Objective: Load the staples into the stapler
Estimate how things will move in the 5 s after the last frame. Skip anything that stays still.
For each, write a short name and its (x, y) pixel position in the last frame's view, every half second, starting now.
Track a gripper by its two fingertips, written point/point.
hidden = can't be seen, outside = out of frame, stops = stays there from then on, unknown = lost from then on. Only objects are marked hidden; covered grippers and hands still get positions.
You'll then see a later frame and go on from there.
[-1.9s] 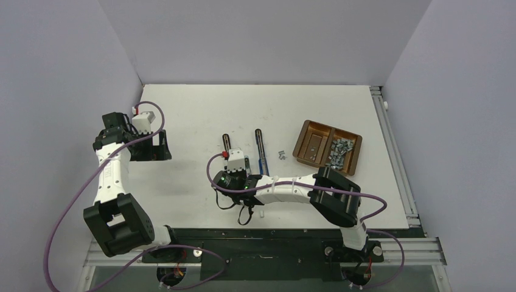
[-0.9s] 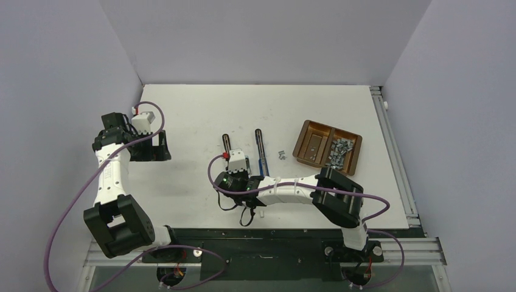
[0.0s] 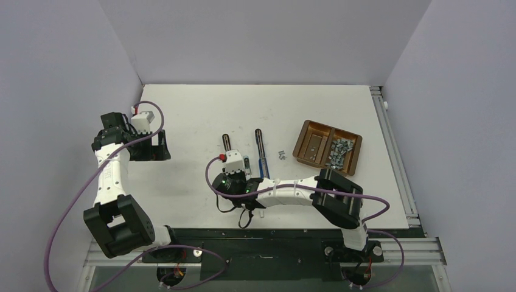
robot's right gripper: (231, 181)/(232, 181) (245, 180)/(246, 179) (246, 195)/(248, 195) (245, 197)/(253, 194) (248, 194)/(253, 192) (247, 195)/(252, 194) (247, 194)/(249, 193) (247, 194)/(249, 193) (240, 178)/(241, 177) (230, 173)/(232, 172) (231, 175)/(232, 174)

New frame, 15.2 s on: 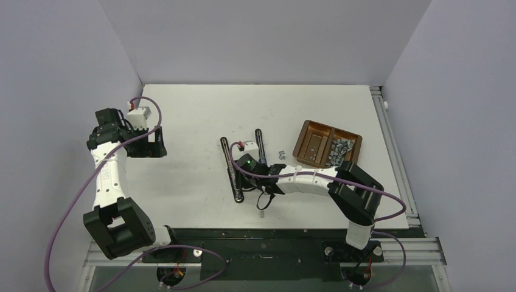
robot's right gripper: (235, 181)/(242, 180) (234, 182)/(240, 180) (234, 184)/(240, 183) (234, 184)/(237, 183) (235, 183)/(236, 183) (235, 180)/(236, 180) (258, 180)/(258, 180) (288, 183)/(288, 183) (290, 189)/(291, 189) (284, 189)/(287, 189) (283, 184)/(292, 184)

